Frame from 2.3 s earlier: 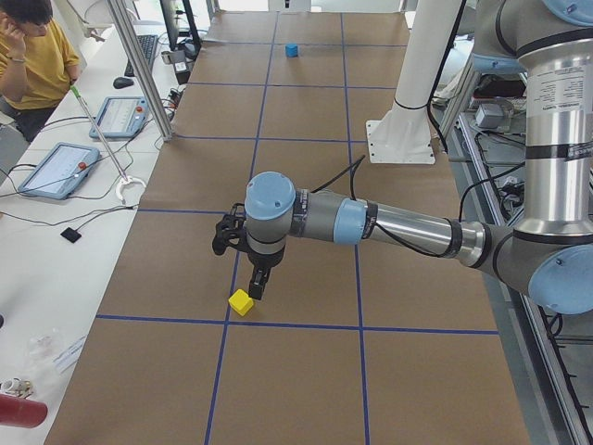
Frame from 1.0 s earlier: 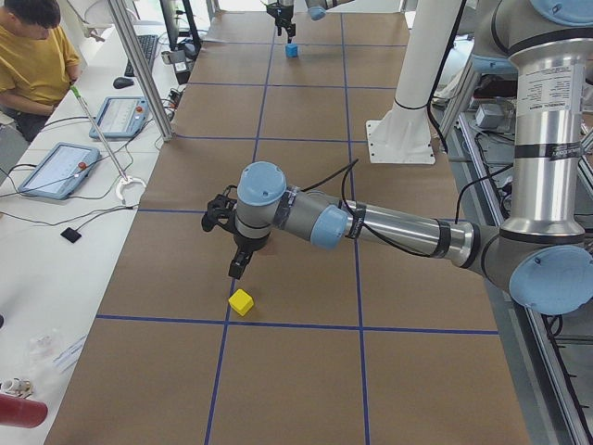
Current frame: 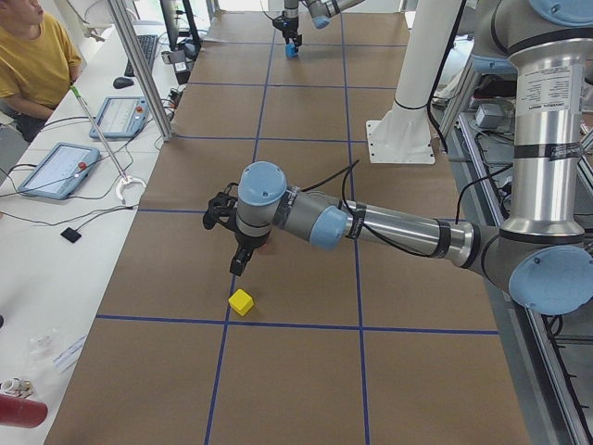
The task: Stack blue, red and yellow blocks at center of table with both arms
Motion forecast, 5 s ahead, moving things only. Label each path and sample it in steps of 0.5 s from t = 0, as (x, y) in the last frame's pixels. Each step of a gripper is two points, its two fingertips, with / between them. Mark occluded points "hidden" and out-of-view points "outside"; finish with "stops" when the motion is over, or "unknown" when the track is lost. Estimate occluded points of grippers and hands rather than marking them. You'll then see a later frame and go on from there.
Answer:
blue block: (291, 50) (288, 50) (284, 64) (280, 87) (277, 110) (282, 124) (286, 136) stops
robot's left gripper: (239, 270)/(254, 241) (240, 270)/(255, 241) (240, 270)/(255, 241) (239, 270)/(254, 241) (240, 271)/(254, 242) (240, 271)/(254, 242) (240, 270)/(254, 242) (239, 269)/(254, 240) (242, 257)/(257, 230) (254, 244)/(259, 218) (259, 241)/(262, 219)
robot's right gripper: (297, 58)/(288, 52) (295, 59)/(289, 56) (285, 59)/(281, 56) (279, 84)/(278, 80) (280, 120)/(280, 114) (288, 140)/(288, 133) (289, 142)/(289, 134) (279, 132)/(280, 121) (256, 89)/(256, 79) (252, 45)/(248, 37) (265, 21)/(259, 15)

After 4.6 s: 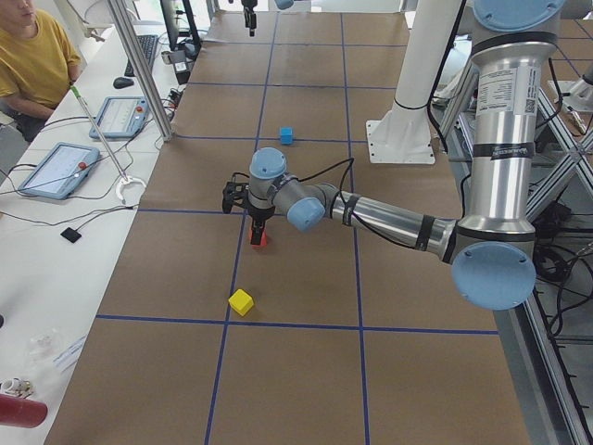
red block: (258, 238) (258, 238) (258, 238) (255, 226) (250, 205) (254, 169) (267, 130) (276, 125) (283, 123) stops
robot's left gripper: (255, 243)/(259, 218) (259, 241)/(261, 219) (256, 244)/(259, 223) (263, 243)/(265, 229) (259, 222)/(261, 211) (254, 177)/(258, 166) (273, 138)/(277, 130) (284, 129)/(288, 121) (287, 131)/(291, 124) stops
robot's right gripper: (253, 41)/(249, 33) (267, 20)/(260, 13) (272, 16)/(265, 10) (272, 16)/(266, 10) (272, 16)/(266, 10) (276, 16)/(270, 9) (282, 12)/(277, 5) stops

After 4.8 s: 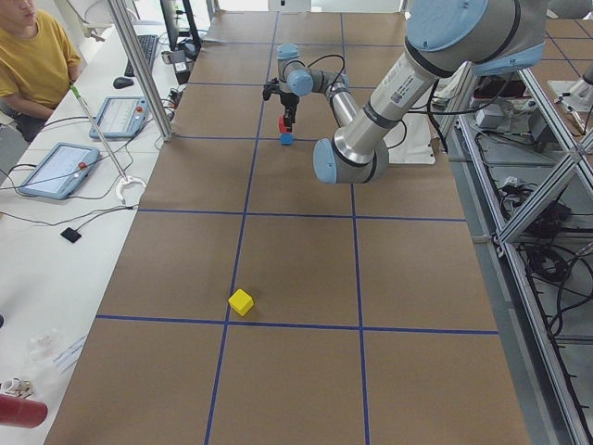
robot's left gripper: (290, 133)/(292, 125) (289, 133)/(292, 126) (289, 134)/(292, 126) (287, 133)/(292, 121) (272, 136)/(278, 121) (244, 184)/(257, 166) (228, 253)/(247, 232) (227, 291)/(249, 272) (232, 305)/(254, 285) stops

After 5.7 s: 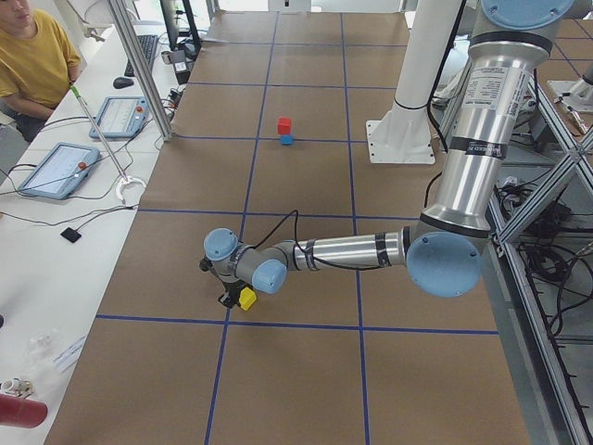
yellow block: (245, 298) (245, 247) (245, 197) (260, 151) (273, 129) (283, 118) stops
robot's left gripper: (238, 305)/(251, 291) (225, 272)/(236, 260) (237, 208)/(242, 196) (260, 155)/(262, 145) (280, 122)/(282, 113) (284, 121)/(286, 112) (286, 121)/(288, 113) (286, 121)/(287, 113) (285, 122)/(287, 114) (285, 122)/(286, 113) (275, 119)/(279, 105)

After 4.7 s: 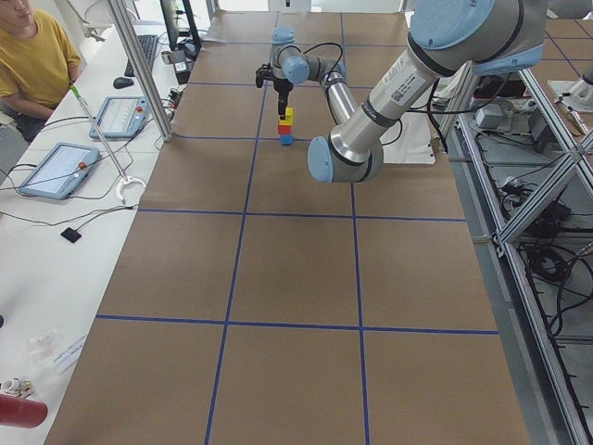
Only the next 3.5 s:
robot's left gripper: (283, 121)/(285, 109) (270, 126)/(276, 111) (241, 183)/(256, 166) (245, 284)/(260, 257) (255, 317)/(265, 286) (262, 320)/(271, 288) (258, 312)/(269, 280) (259, 310)/(270, 279)

